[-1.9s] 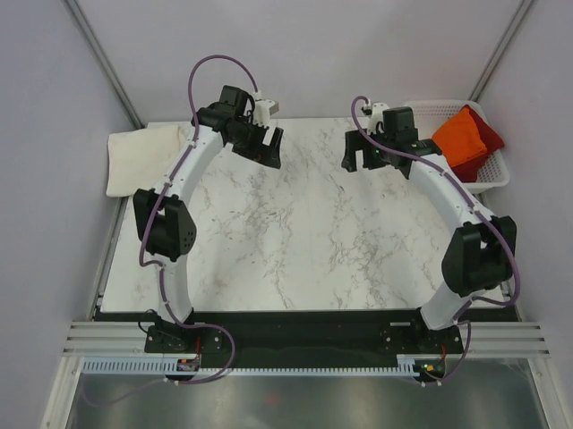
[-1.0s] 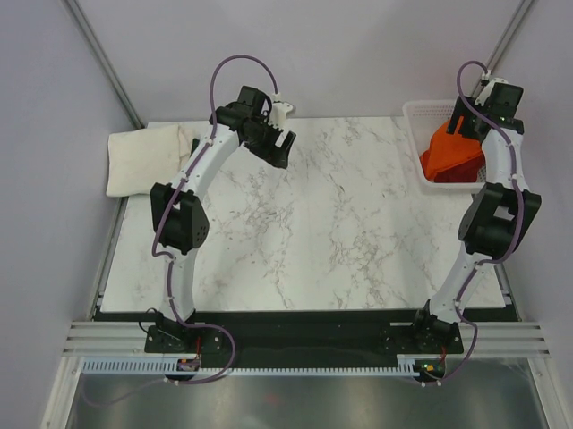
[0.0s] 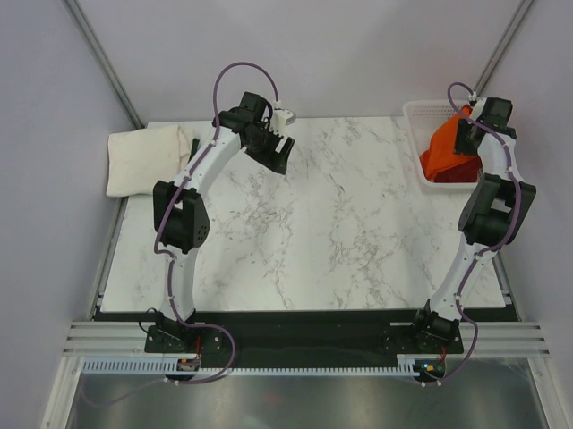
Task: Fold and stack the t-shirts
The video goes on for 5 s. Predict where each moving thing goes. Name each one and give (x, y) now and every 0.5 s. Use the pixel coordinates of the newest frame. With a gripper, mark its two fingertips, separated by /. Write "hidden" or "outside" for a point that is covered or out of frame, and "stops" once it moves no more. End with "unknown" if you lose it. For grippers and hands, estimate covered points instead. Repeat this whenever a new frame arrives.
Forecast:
orange t-shirt: (455, 146) (455, 146) (455, 146) (455, 146) (436, 131) (415, 150) (415, 151) (415, 151) (413, 143) (350, 107) (294, 169)
robot's left gripper: (268, 161)/(285, 173) (267, 163)/(285, 175) (266, 164)/(284, 175) (264, 162)/(282, 174) (249, 153)/(268, 164) (225, 148)/(246, 158) (225, 152)/(246, 162) (224, 151)/(245, 160) (223, 151)/(244, 161) (206, 147)/(229, 156) (201, 152)/(224, 160)
robot's right gripper: (456, 152)/(471, 153) (462, 154)/(474, 154) (464, 159)/(467, 158) (463, 151)/(463, 151) (459, 67)/(459, 67) (421, 19)/(453, 5) (389, 154)/(412, 144) (399, 149)/(417, 140) (409, 126)/(409, 126) (358, 56)/(358, 56) (339, 109)/(360, 90)

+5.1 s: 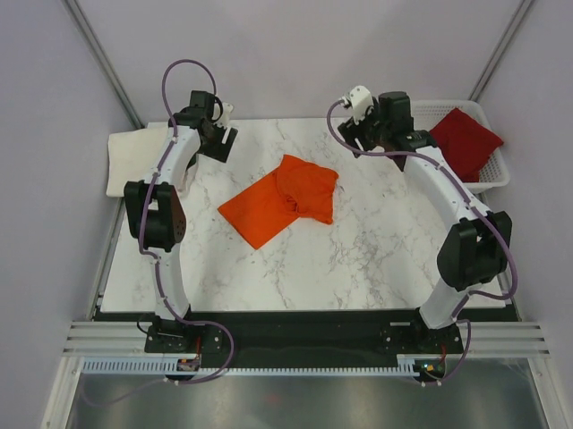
orange t-shirt: (281, 198) (281, 198) (281, 198) (281, 198) (282, 192) (284, 186) (292, 186) (303, 188) (304, 188) stops
robot's left gripper: (201, 152)/(224, 160) (201, 156)/(224, 165) (198, 154)/(221, 163) (196, 154)/(220, 163) (196, 154)/(220, 163) (198, 149)/(221, 157) (222, 190)/(236, 196) (236, 208)/(244, 211) (253, 220)/(254, 220) (288, 235)/(290, 238) (258, 212)/(273, 228)
robot's right gripper: (346, 142)/(364, 125) (315, 196)/(319, 181) (304, 218)/(305, 204) (305, 215)/(306, 208) (306, 197)/(306, 197) (315, 80)/(315, 80) (347, 120)/(347, 120) (350, 123)/(350, 123) (353, 122)/(353, 122) (363, 118)/(363, 118) (366, 118)/(366, 118)

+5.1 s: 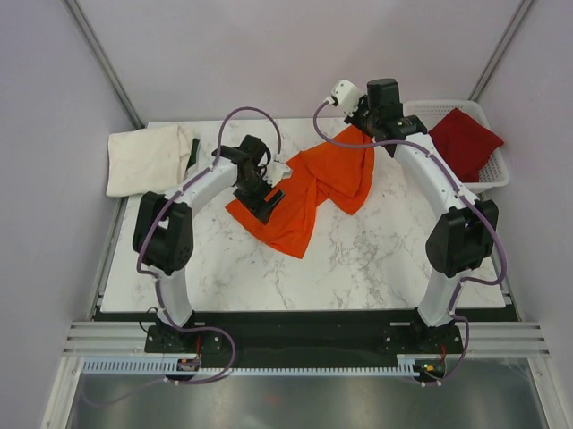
robot's left gripper: (252, 208)/(266, 223) (249, 219)/(253, 223) (250, 224)/(257, 231) (252, 227)/(256, 231) (253, 228)/(253, 228) (236, 190)/(236, 190) (232, 180)/(232, 180) (230, 157)/(230, 157) stops
robot's right gripper: (366, 118)/(366, 118) (365, 118)/(365, 118) (364, 121)/(364, 121) (363, 121)/(363, 121) (364, 121)/(364, 121) (364, 126)/(364, 126) (365, 127)/(365, 127) (387, 148)/(395, 141) (361, 182)/(368, 175) (351, 197)/(359, 189) (352, 191)/(353, 191)

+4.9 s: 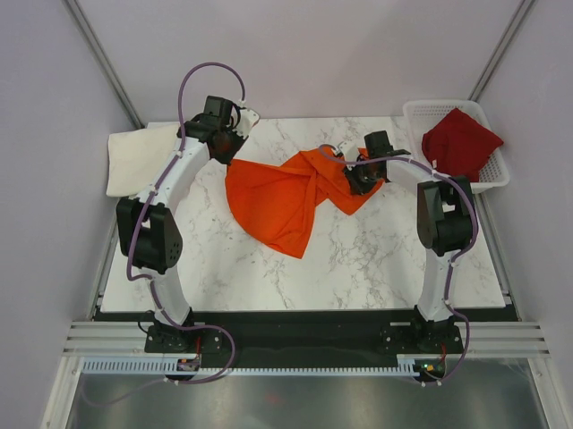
orange t-shirt: (303, 192) (303, 191) (304, 189) (304, 189) (304, 189) (304, 189) (304, 189) (311, 170) (343, 128) (424, 165) (452, 210)
robot's left gripper: (228, 158)/(228, 158) (228, 159)/(228, 159) (228, 160)/(228, 160) (228, 160)/(228, 160) (227, 160)/(227, 160) (226, 163)/(226, 163) (227, 164)/(227, 164) (223, 147)/(223, 147) (179, 74)/(179, 74) (89, 84)/(89, 84) (167, 183)/(167, 183)
robot's right gripper: (352, 193)/(353, 191) (358, 159)/(358, 159) (368, 135)/(378, 128) (368, 165)/(375, 160) (364, 174)/(371, 170) (364, 171)/(371, 167) (365, 170)/(367, 169) (374, 140)/(374, 140) (439, 33)/(439, 33) (506, 61)/(506, 61) (438, 87)/(438, 87)

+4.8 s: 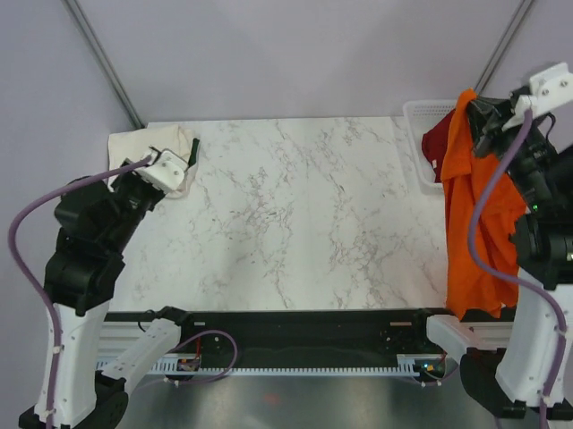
orange t-shirt: (483, 214) (384, 200) (351, 184) (325, 193) (330, 192) (328, 179) (311, 162) (312, 176) (312, 181) stops
robot's left gripper: (155, 156)/(155, 156) (135, 203)/(168, 220) (136, 197)/(171, 215) (140, 176)/(175, 193) (163, 158)/(193, 177) (148, 161)/(182, 179) (148, 165)/(182, 182) (205, 180)/(226, 195) (257, 200)/(270, 218) (276, 204)/(284, 218) (276, 207)/(283, 219)
robot's right gripper: (465, 94)/(465, 94) (396, 75)/(396, 75) (340, 89)/(340, 89) (275, 97)/(275, 97) (368, 87)/(368, 87) (311, 60)/(311, 60) (315, 19)/(315, 19) (363, 99)/(363, 99) (356, 115)/(356, 115) stops

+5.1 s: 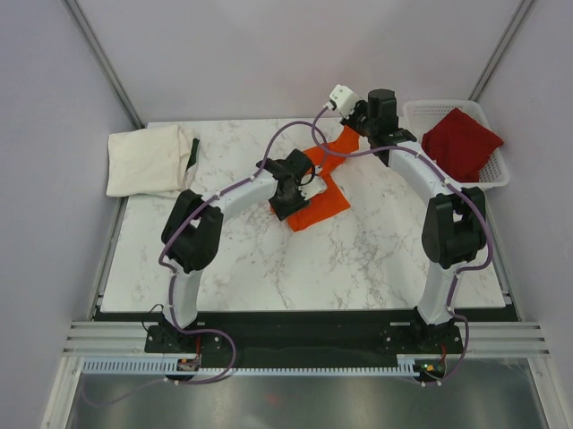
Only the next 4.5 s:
orange t-shirt: (312, 181) (312, 181) (312, 180) (302, 167) (304, 156) (327, 191) (321, 249) (304, 257) (308, 214) (304, 190)
robot's left gripper: (277, 208)/(283, 219) (278, 208)/(280, 212) (274, 207)/(274, 207) (215, 122)/(215, 122) (172, 105)/(172, 105) (114, 111)/(114, 111) (206, 151)/(206, 151) (220, 183)/(220, 183) (222, 150)/(222, 150) (219, 129)/(219, 129)
robot's right gripper: (356, 114)/(356, 114) (356, 114)/(356, 114) (356, 114)/(356, 114) (377, 72)/(377, 72) (439, 57)/(439, 57) (524, 95)/(524, 95) (401, 116)/(401, 116) (371, 155)/(371, 155) (363, 128)/(363, 128) (368, 116)/(368, 116)

